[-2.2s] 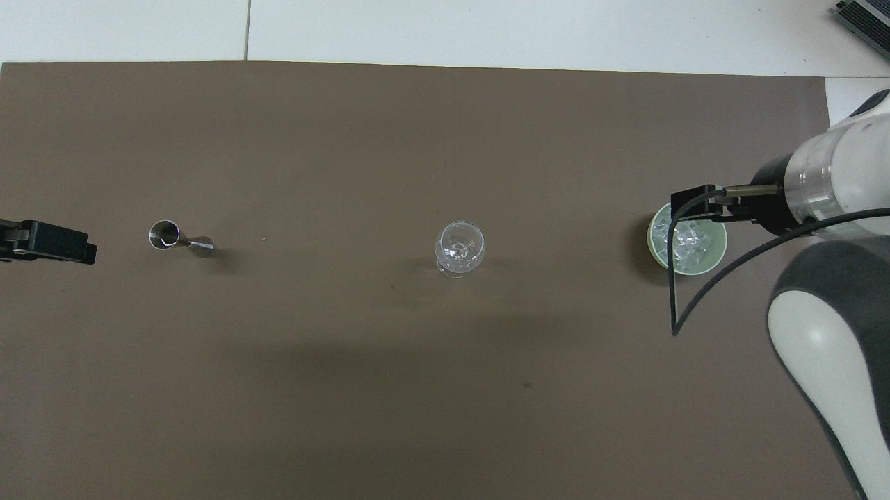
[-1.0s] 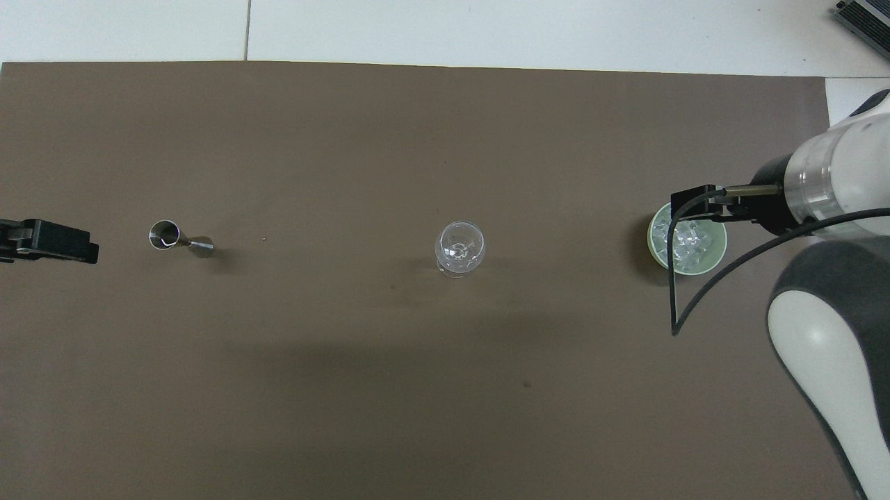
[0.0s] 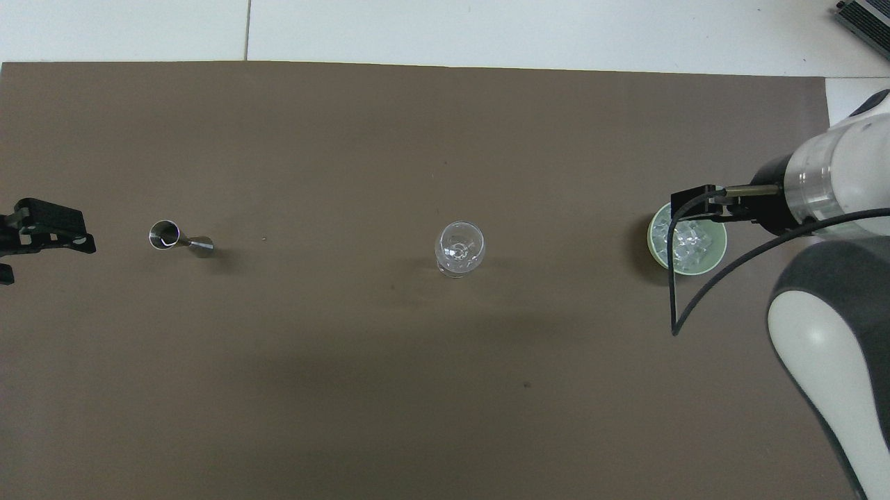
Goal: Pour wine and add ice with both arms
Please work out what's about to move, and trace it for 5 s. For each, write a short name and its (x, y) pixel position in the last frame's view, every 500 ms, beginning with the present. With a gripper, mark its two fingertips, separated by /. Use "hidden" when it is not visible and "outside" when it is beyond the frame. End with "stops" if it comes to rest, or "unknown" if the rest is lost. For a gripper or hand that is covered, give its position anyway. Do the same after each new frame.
robot's left gripper: (86, 244)/(10, 273) (75, 249)/(21, 303) (72, 250)/(39, 315) (84, 230)/(74, 293) (100, 228)/(105, 285) (118, 232)/(134, 279) (136, 236)/(155, 280) (155, 229)/(180, 269) (169, 224)/(198, 261) (181, 228)/(200, 253) (189, 234)/(197, 244)

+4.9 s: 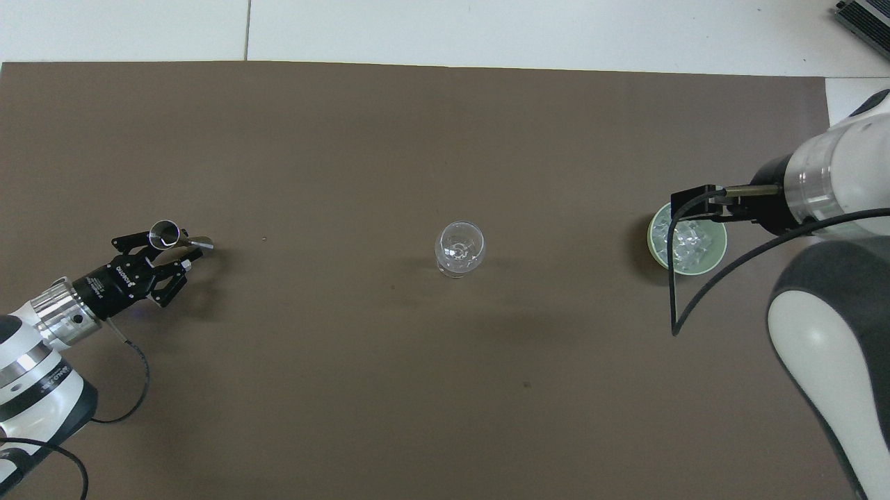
steel jigger: (181, 239) (179, 240) (181, 223) (204, 191) (247, 174) (314, 178) (372, 183) (407, 199) (424, 210) (430, 215) (434, 222)
robot's left gripper: (185, 231)/(199, 248) (186, 233)/(193, 240) (189, 216)/(196, 224) (210, 182)/(217, 190) (252, 166)/(261, 174) (315, 170)/(324, 179) (373, 180)/(383, 189) (405, 197)/(414, 206) (418, 200)/(426, 210) (424, 200)/(431, 211) (429, 207)/(435, 218)

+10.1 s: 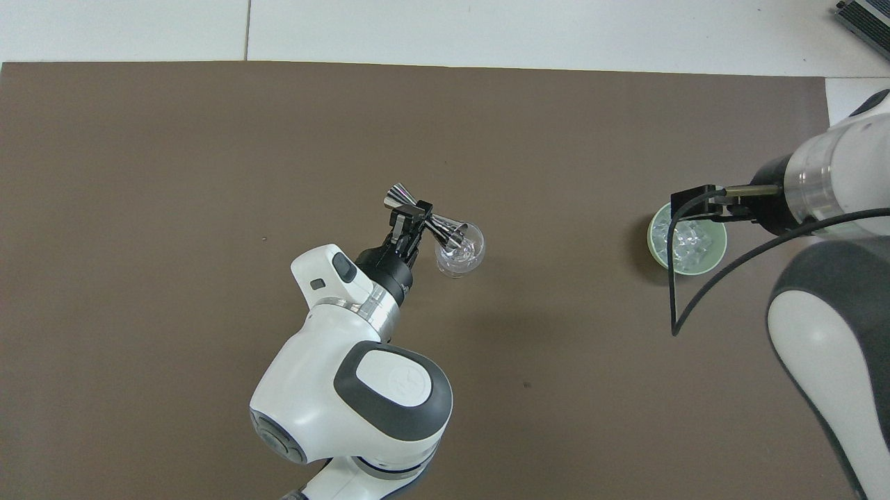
steel jigger: (427, 218) (427, 218) (430, 215) (435, 211) (432, 208) (432, 208) (433, 208) (434, 208) (433, 211) (424, 197) (397, 172)
robot's left gripper: (425, 202)/(424, 212) (426, 203)/(424, 212) (431, 203)/(429, 213) (434, 195)/(431, 205) (434, 195)/(429, 204) (434, 195)/(429, 204) (435, 195)/(429, 203) (436, 193)/(430, 201) (436, 199)/(431, 208) (418, 183)/(419, 195) (393, 156)/(400, 168)
robot's right gripper: (751, 214)/(678, 213) (751, 214)/(678, 213) (751, 214)/(678, 213) (752, 218)/(679, 217) (765, 221)/(692, 218) (787, 228)/(713, 228) (792, 229)/(718, 229) stops

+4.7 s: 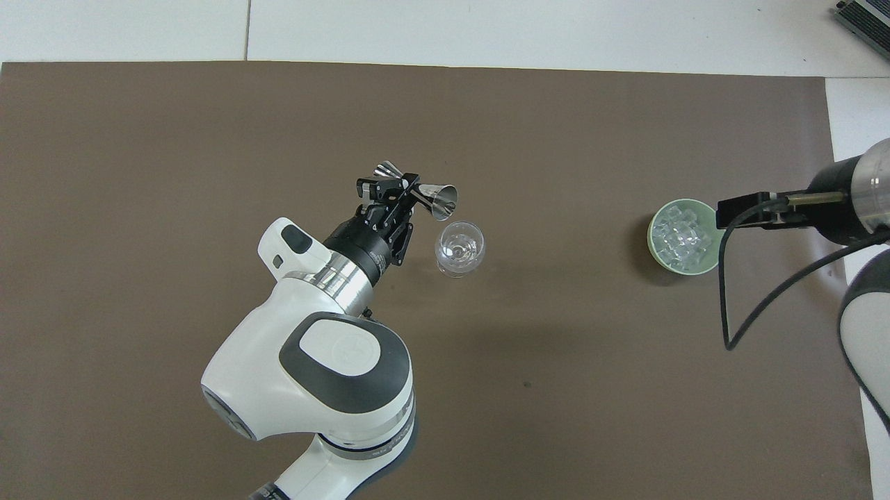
steel jigger: (420, 190) (387, 164) (313, 149) (259, 166) (213, 193) (182, 220) (179, 238) (182, 246) (185, 251) stops
robot's left gripper: (412, 173)/(414, 185) (379, 150)/(388, 162) (311, 142)/(322, 152) (258, 162)/(269, 170) (218, 191)/(228, 198) (186, 214)/(194, 221) (187, 235)/(194, 242) (189, 241)/(195, 248) (190, 244)/(197, 251) (198, 245)/(204, 253) (194, 242)/(208, 259)
robot's right gripper: (799, 219)/(723, 220) (791, 229)/(716, 230) (790, 226)/(716, 227) (808, 234)/(737, 230) (791, 225)/(722, 221) (760, 232)/(700, 228) (729, 236)/(676, 234) (718, 238)/(674, 239) (711, 240)/(673, 242) (704, 240)/(676, 242) (697, 241)/(682, 242)

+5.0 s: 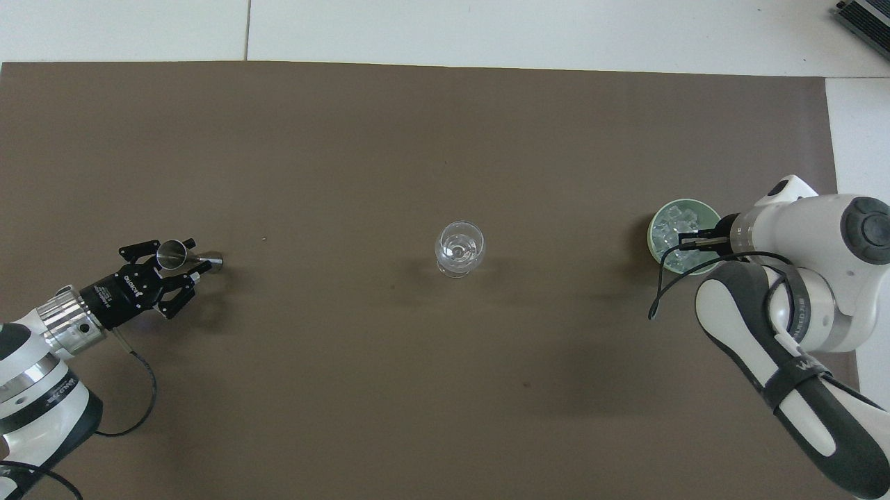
clear ice cube: (677, 240) (681, 239) (680, 235) (681, 223) (604, 215) (517, 214) (469, 227) (461, 236) (458, 242) stops
robot's left gripper: (193, 241)/(208, 260) (181, 241)/(205, 283) (153, 245)/(167, 293) (109, 236)/(109, 289) (69, 225)/(50, 274) (18, 225)/outside outside (24, 225)/outside (32, 231)/outside (61, 242)/outside (81, 237)/(2, 245)
robot's right gripper: (696, 241)/(683, 242) (700, 239)/(687, 239) (701, 237)/(686, 238) (699, 229)/(682, 228) (608, 222)/(593, 220) (524, 223)/(508, 220) (478, 239)/(463, 236) (469, 250)/(454, 246) stops

